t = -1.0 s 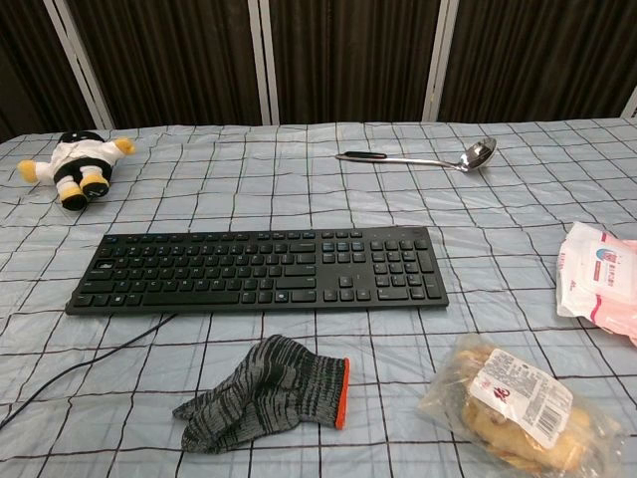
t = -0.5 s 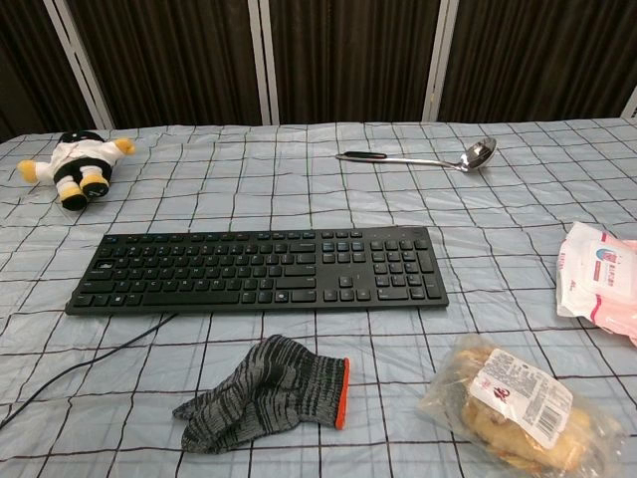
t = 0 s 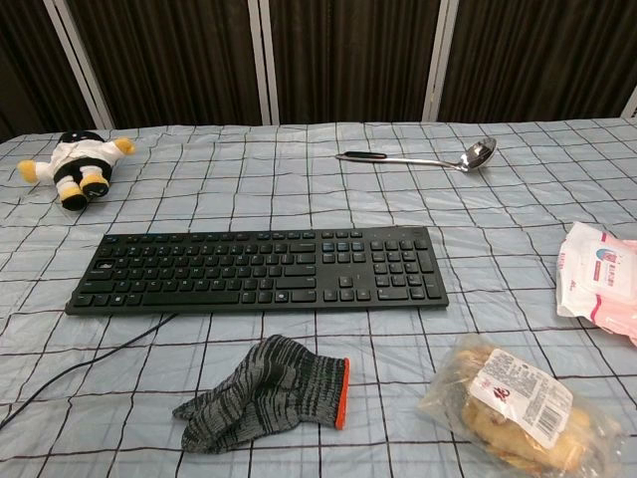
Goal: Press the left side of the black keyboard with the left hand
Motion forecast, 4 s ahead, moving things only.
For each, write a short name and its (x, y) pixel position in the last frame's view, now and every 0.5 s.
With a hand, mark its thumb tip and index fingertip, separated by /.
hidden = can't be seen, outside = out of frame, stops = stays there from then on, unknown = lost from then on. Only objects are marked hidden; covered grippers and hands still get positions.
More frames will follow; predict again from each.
left robot hand: outside outside (21, 211)/(99, 198) (72, 231)/(138, 220) (113, 249)/(165, 240) (130, 256)/(177, 247) (132, 264)/(179, 250) (121, 259)/(171, 237) (67, 240)/(129, 175)

